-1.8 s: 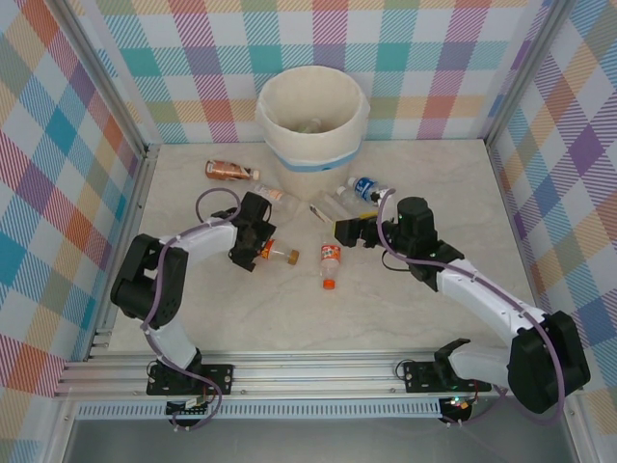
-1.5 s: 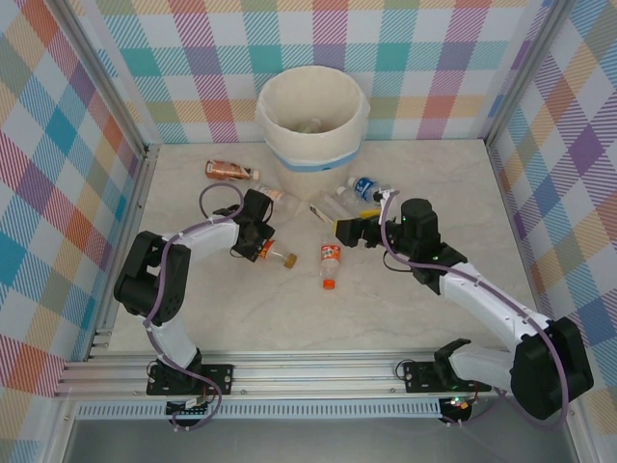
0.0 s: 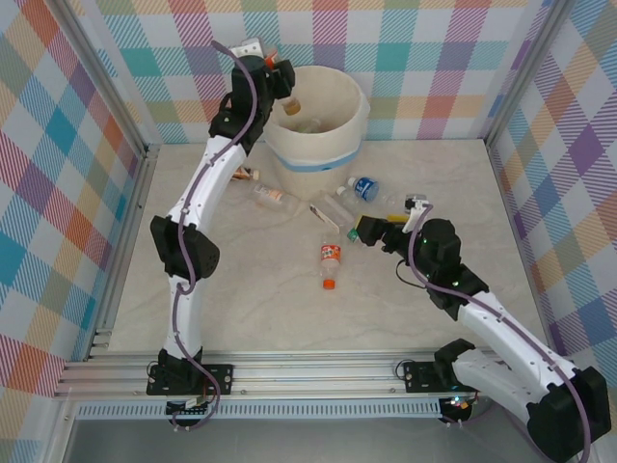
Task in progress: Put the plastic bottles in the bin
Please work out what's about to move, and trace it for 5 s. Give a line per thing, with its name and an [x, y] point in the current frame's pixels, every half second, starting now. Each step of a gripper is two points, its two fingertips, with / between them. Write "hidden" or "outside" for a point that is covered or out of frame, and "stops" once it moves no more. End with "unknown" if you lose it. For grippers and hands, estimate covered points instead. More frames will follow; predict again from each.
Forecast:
orange-label bottle with gold cap: [281, 80] [298, 117] [302, 121] stops
red-label bottle with orange cap: [330, 259] [330, 259] [330, 259] [330, 259] [329, 258] [314, 234] [295, 136] [305, 133] [315, 130] [321, 128] [321, 128]
robot's left gripper: [261, 69]/[281, 63] [231, 94]/[258, 76] [216, 121]/[239, 98] [220, 193]/[244, 173] [222, 237]/[246, 218] [225, 249]/[248, 231] [227, 254]/[247, 233] [231, 258]/[251, 236] [231, 252]/[250, 229] [230, 254]/[249, 232] [234, 245]/[254, 224]
robot's right gripper: [360, 216]/[386, 217] [359, 227]/[386, 232] [337, 233]/[366, 239] [315, 248]/[347, 254] [318, 262]/[338, 264] [302, 236]/[318, 234] [284, 139]/[300, 136] [298, 85]/[316, 86] [313, 98]/[339, 102] [303, 92]/[333, 92] [303, 140]/[333, 136]

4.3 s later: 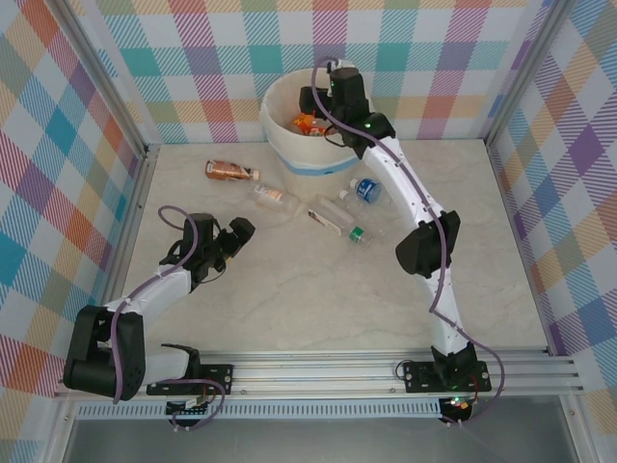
clear bottle with white and orange label: [275, 198] [275, 198] [275, 198] [275, 198] [275, 199] [276, 201] [265, 193] [254, 169] [266, 109] [284, 96] [297, 110]
robot's left gripper: [230, 251]/[249, 229] [231, 254]/[251, 232] [241, 227]/[259, 204] [250, 216]/[262, 190] [255, 201]/[271, 179] [262, 201]/[280, 186] [254, 222]/[268, 213] [249, 159]/[264, 152] [255, 87]/[269, 81] [276, 76]/[302, 68] [270, 100]/[304, 96]
robot's right gripper: [308, 93]/[337, 95] [298, 117]/[329, 114] [319, 181]/[347, 173] [331, 205]/[359, 198] [334, 203]/[363, 194] [337, 207]/[367, 198] [337, 207]/[367, 198] [343, 206]/[372, 204] [346, 203]/[375, 202] [351, 206]/[381, 206] [338, 228]/[369, 224]

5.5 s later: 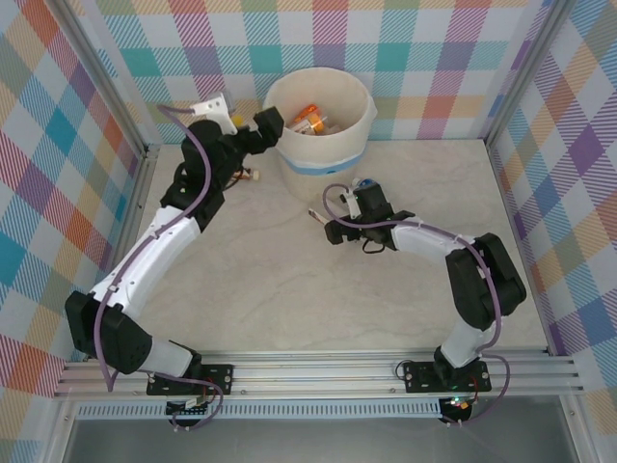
square clear bottle with green band: [338, 220] [327, 228] [317, 231] [317, 229] [320, 160] [332, 92] [330, 99] [335, 110] [338, 116] stops
robot's left gripper: [241, 117]/[274, 108] [223, 197]/[250, 181] [213, 237]/[236, 218] [214, 249]/[236, 228] [213, 252]/[235, 231] [215, 260]/[236, 238] [213, 257]/[234, 235] [216, 225]/[237, 202] [206, 200]/[220, 170] [214, 184]/[221, 154] [214, 183]/[220, 156]
robot's right gripper: [331, 230]/[359, 220] [316, 239]/[341, 229] [306, 237]/[324, 231] [306, 236]/[323, 231] [302, 168]/[321, 162] [311, 84]/[331, 82] [315, 96]/[339, 95] [316, 105]/[351, 102] [305, 188]/[328, 178] [294, 220]/[313, 207] [310, 226]/[331, 209]

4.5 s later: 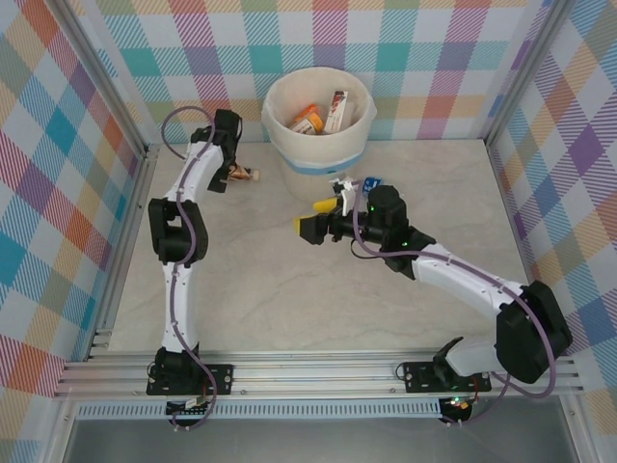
brown coffee bottle: [230, 171] [230, 171] [230, 175] [229, 171] [235, 151] [253, 115] [278, 86] [290, 88] [300, 102] [310, 116] [312, 119]
robot's left gripper: [214, 184]/[221, 155] [214, 184]/[220, 156] [219, 186]/[226, 169] [220, 173]/[229, 165] [228, 157]/[241, 153] [238, 108]/[253, 104] [276, 66]/[291, 64] [283, 86]/[308, 79] [267, 88]/[295, 85] [265, 128]/[290, 122] [225, 160]/[253, 151]
robot's right gripper: [295, 220]/[313, 207] [311, 226]/[332, 209] [314, 227]/[338, 210] [322, 219]/[349, 206] [344, 215]/[376, 214] [345, 208]/[376, 210] [343, 199]/[374, 201] [344, 197]/[375, 199] [364, 196]/[394, 199] [371, 206]/[400, 205] [370, 220]/[396, 212]

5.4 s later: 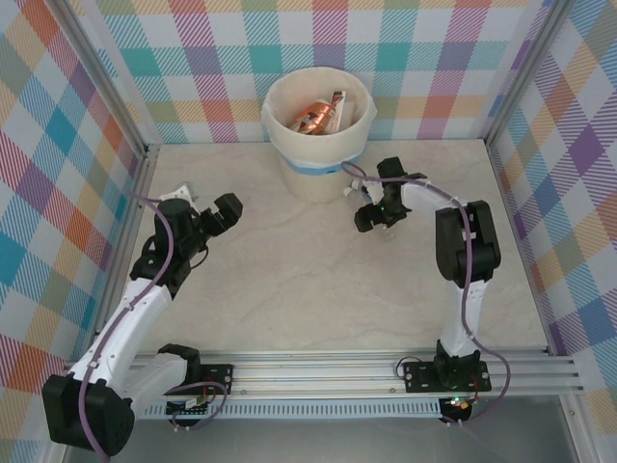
unlabelled clear bottle with white cap: [370, 214] [362, 219] [328, 157] [315, 102] [298, 83] [297, 106] stops
blue-label water bottle: [379, 191] [379, 191] hidden hidden [379, 191] [379, 191] [379, 191] [379, 192] [379, 193] [383, 195] [390, 162]
robot's left gripper: [207, 215]/[234, 199] [200, 237]/[224, 218] [195, 249]/[215, 225] [196, 251]/[215, 227] [197, 254]/[215, 229] [200, 256]/[216, 231] [207, 252]/[223, 228] [221, 235]/[234, 216] [247, 225]/[264, 215] [266, 212]/[286, 209] [244, 207]/[268, 205]
robot's right gripper: [362, 226]/[385, 218] [355, 233]/[370, 226] [319, 178]/[333, 170] [294, 84]/[312, 84] [277, 87]/[305, 87] [292, 89]/[328, 76] [385, 167]/[415, 155] [377, 189]/[396, 169] [376, 201]/[390, 183] [380, 209]/[389, 198] [387, 175]/[401, 164]

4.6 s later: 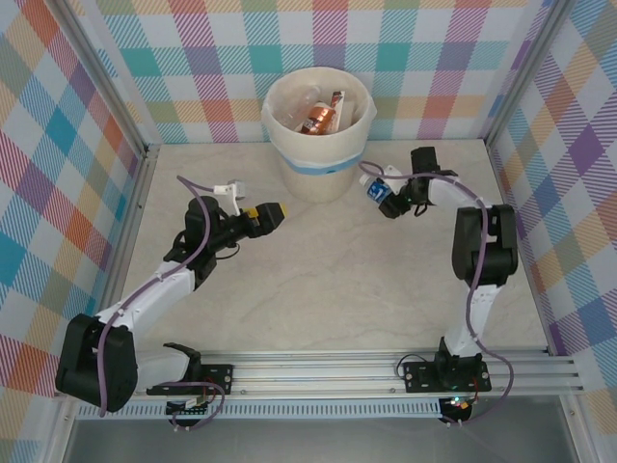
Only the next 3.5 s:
blue-label water bottle: [385, 196] [391, 153] [374, 99] [349, 81] [335, 95] [336, 99] stops
robot's left gripper: [264, 211]/[284, 207] [240, 208]/[265, 205] [233, 219]/[258, 213] [233, 224]/[257, 215] [228, 225]/[251, 213] [206, 228]/[231, 212] [148, 236]/[180, 217] [171, 243]/[203, 233]
robot's right gripper: [382, 208]/[393, 197] [384, 166]/[399, 155] [359, 112]/[372, 113] [334, 89]/[348, 96] [326, 92]/[355, 101] [342, 112]/[376, 120] [416, 189]/[454, 197] [423, 237]/[455, 246]

